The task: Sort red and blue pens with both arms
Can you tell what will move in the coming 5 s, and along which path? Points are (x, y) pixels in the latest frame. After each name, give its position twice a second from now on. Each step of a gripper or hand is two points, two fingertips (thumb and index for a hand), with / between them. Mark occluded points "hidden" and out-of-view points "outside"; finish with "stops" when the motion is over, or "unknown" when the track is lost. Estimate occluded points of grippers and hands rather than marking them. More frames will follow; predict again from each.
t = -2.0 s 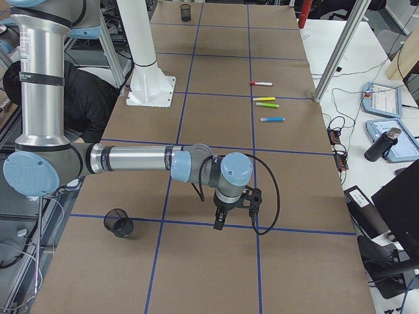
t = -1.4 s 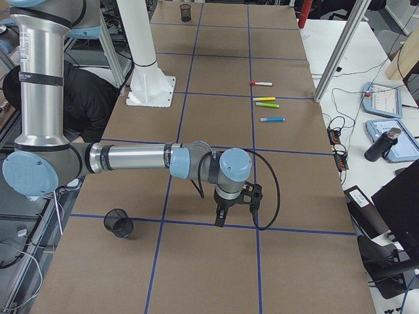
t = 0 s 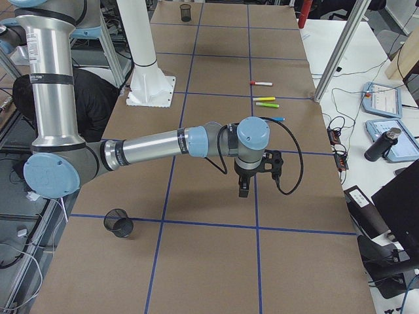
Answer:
white pen with red cap: (261, 83) (261, 83) (261, 83) (261, 83) (261, 83) (261, 83) (261, 83) (263, 78) (268, 68) (272, 57) (267, 35)
reacher stick with green handle: (62, 195) (61, 194) (60, 194) (59, 193) (59, 194) (56, 200) (48, 214) (42, 216) (39, 202) (37, 188) (36, 179)
hand on the left: outside outside outside (54, 166)/(51, 171) (54, 166)/(51, 171) (54, 165)/(51, 170) (53, 163)/(51, 169) (54, 161)/(51, 167) (55, 158)/(53, 166) (57, 155)/(55, 164) (57, 155)/(55, 164)
robot's left gripper: outside/(245, 5) (261, 11)/(258, 18) (266, 44)/(264, 52) (264, 68)/(264, 76) (261, 77)/(260, 86) (256, 83)/(256, 90) (255, 85)/(254, 91) (255, 87)/(255, 89) (260, 81)/(260, 83) (266, 65)/(266, 66) (265, 39)/(266, 40)
robot's right gripper: (244, 171)/(242, 193) (240, 170)/(241, 193) (247, 159)/(248, 180) (261, 134)/(262, 153) (265, 125)/(267, 142) (268, 122)/(270, 139) (269, 120)/(271, 137) (269, 120)/(271, 137) (271, 118)/(273, 135) (279, 109)/(281, 124) (271, 105)/(271, 117)

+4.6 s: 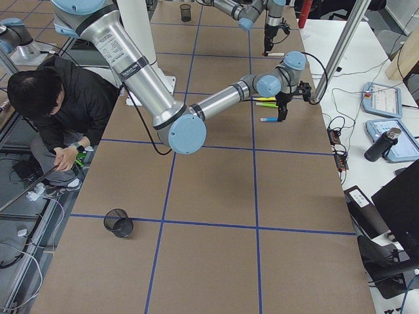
blue pen: (272, 119) (272, 119) (272, 119) (272, 119) (272, 119) (272, 119) (272, 119) (274, 119) (278, 119) (282, 120) (286, 124)
white pen with red cap: (274, 54) (265, 27) hidden hidden hidden hidden hidden hidden hidden hidden hidden
reacher stick with green handle: (36, 184) (36, 178) (38, 172) (40, 167) (42, 162) (48, 159) (53, 160) (56, 160) stops
robot's left gripper: (266, 59)/(267, 60) (261, 32)/(261, 33) (245, 8)/(246, 9) outside outside outside outside outside outside outside outside
robot's right gripper: (278, 107)/(279, 121) (270, 105)/(270, 117) (268, 106)/(269, 117) (268, 110)/(269, 121) (267, 114)/(268, 124) (264, 115)/(265, 124) (263, 117)/(264, 124) (263, 118)/(264, 124) (264, 120)/(264, 123) (270, 120)/(271, 122) (279, 123)/(280, 125)

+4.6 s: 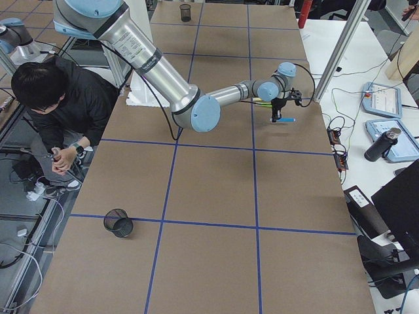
blue pen: (283, 120) (287, 126) (291, 132) (296, 140) (302, 151) (305, 158) (308, 165) (308, 170) (302, 178) (294, 188) (287, 197)
hand on the left: (55, 153)/(53, 161) (54, 152)/(52, 161) (54, 152)/(52, 161) (53, 152)/(51, 161) (52, 155)/(50, 163) (52, 157)/(50, 166) stops
robot's left gripper: outside outside outside outside (184, 0)/(186, 1) (181, 2)/(183, 3) (184, 2)/(186, 2) (186, 1)/(188, 1) (184, 2)/(186, 2) (182, 3)/(184, 3) (181, 2)/(188, 3)
robot's right gripper: (273, 120)/(274, 122) (281, 125)/(282, 127) (282, 132)/(282, 135) (284, 140)/(285, 142) (290, 152)/(292, 155) (296, 163)/(298, 165) (297, 168)/(299, 170) (297, 170)/(299, 172) (289, 181)/(292, 184) (282, 187)/(284, 190) (276, 193)/(278, 196)

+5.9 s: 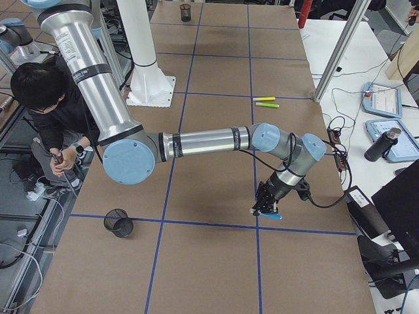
blue pen: (266, 214) (237, 229) (196, 224) (154, 216) (123, 207) (106, 198) (103, 201) (100, 204) hidden hidden hidden
hand on the left: (54, 157)/(53, 167) (53, 156)/(52, 167) outside outside outside (52, 167)/(56, 175) stops
robot's right gripper: (252, 212)/(253, 216) (225, 226)/(226, 230) (196, 226)/(195, 231) (147, 218)/(146, 223) (125, 202)/(123, 207) (106, 193)/(103, 197) (100, 194)/(97, 198) (102, 197)/(99, 201) (100, 198)/(97, 202) (102, 197)/(94, 207) (112, 200)/(96, 221)

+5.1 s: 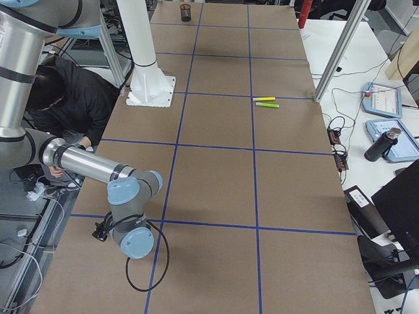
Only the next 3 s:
reacher stick with green handle: (59, 168) (59, 168) (58, 167) (56, 165) (46, 162) (37, 154) (31, 144)
robot's left gripper: outside outside outside outside outside outside/(239, 4) outside/(237, 4)
robot's right gripper: (114, 201)/(98, 222) (139, 223)/(125, 245) (178, 236)/(167, 259) (205, 230)/(198, 255) (224, 221)/(219, 245) (245, 197)/(241, 220) (244, 191)/(238, 214)

